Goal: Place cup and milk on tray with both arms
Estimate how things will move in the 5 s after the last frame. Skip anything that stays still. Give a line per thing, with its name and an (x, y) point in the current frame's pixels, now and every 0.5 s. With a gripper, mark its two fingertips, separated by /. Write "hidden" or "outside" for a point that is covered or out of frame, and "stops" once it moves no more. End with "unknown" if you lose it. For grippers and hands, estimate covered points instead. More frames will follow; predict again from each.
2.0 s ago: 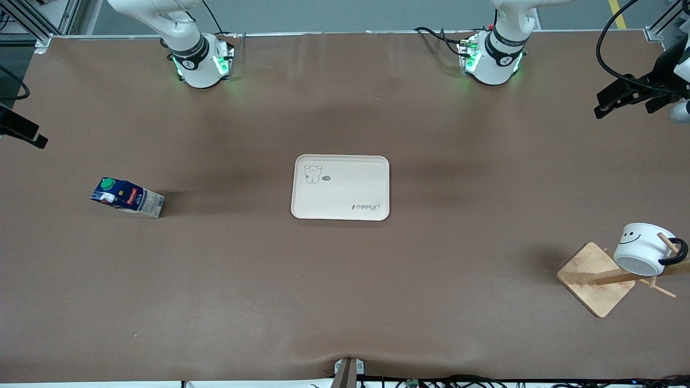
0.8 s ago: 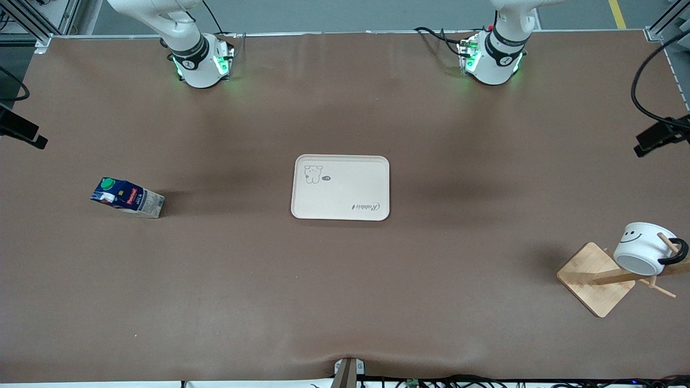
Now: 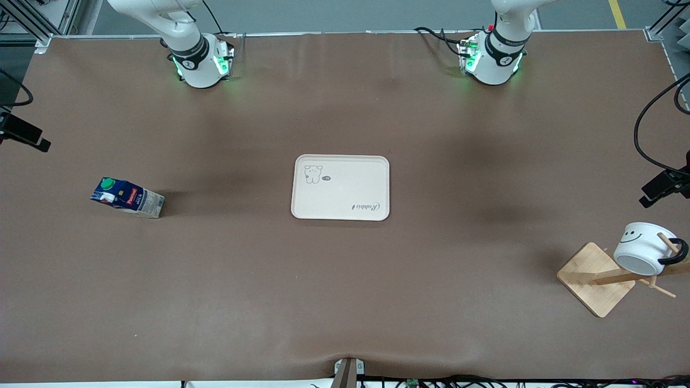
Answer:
white smiley mug: (646, 249) (646, 249) (646, 249) (646, 250) (646, 250) (646, 250) (645, 248) (636, 240) (615, 230) (571, 219) (500, 205)
robot's left gripper: (645, 204)/(683, 195) (645, 214)/(676, 208) (640, 227)/(669, 227) (638, 236)/(663, 237) (639, 241)/(650, 242) (636, 240)/(639, 240) (636, 240)/(639, 240) (627, 229)/(630, 229) (611, 217)/(614, 218) (565, 212)/(568, 212) (489, 199)/(492, 198)
robot's right gripper: (3, 141)/(47, 147) (7, 143)/(50, 150) (11, 147)/(54, 153) (9, 151)/(52, 157) (20, 158)/(62, 164) (24, 172)/(66, 179) (43, 182)/(83, 188) (61, 181)/(98, 187) (63, 182)/(99, 189) (65, 187)/(100, 195) (77, 191)/(109, 199)

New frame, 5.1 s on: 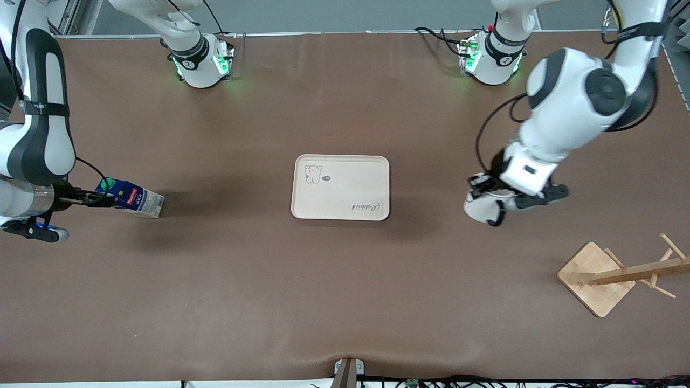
blue milk carton: (128, 197) (129, 197) (130, 199) (126, 205) (134, 209) (180, 197) (245, 183) (292, 169) (311, 168) (313, 172) (314, 175)
white smiley mug: (485, 203) (409, 184) (380, 176) hidden hidden hidden hidden (372, 172) stops
robot's left gripper: (474, 196)/(477, 195) (396, 177)/(399, 176) (362, 172)/(364, 171) (358, 172)/(360, 171) (358, 172)/(360, 172) (354, 174)/(365, 171) (350, 180)/(367, 175) (351, 188)/(380, 178) (422, 208)/(453, 195) (492, 209)/(523, 193) (549, 193)/(584, 181)
robot's right gripper: (79, 191)/(111, 199) (93, 195)/(123, 203) (103, 203)/(122, 209) (96, 208)/(112, 212) (99, 211)/(117, 214) (150, 207)/(166, 208) (224, 188)/(241, 189) (272, 172)/(289, 177) (293, 169)/(310, 174) (296, 175)/(313, 180) (286, 164)/(315, 174)

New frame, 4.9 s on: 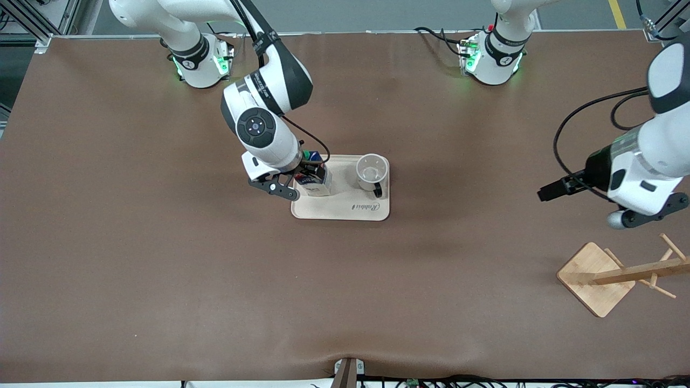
robot's left gripper: (541, 196)/(575, 183) (557, 177)/(595, 165) (569, 155)/(612, 146) (593, 141)/(640, 135) (584, 122)/(630, 117) (585, 116)/(631, 112) stops
robot's right gripper: (287, 166)/(316, 176) (285, 157)/(317, 167) (259, 162)/(292, 175) (209, 153)/(242, 170) (115, 160)/(157, 165) (70, 166)/(114, 161) (56, 163)/(103, 158) (56, 163)/(103, 158) (48, 162)/(96, 157) (33, 162)/(80, 157) (28, 154)/(73, 150)

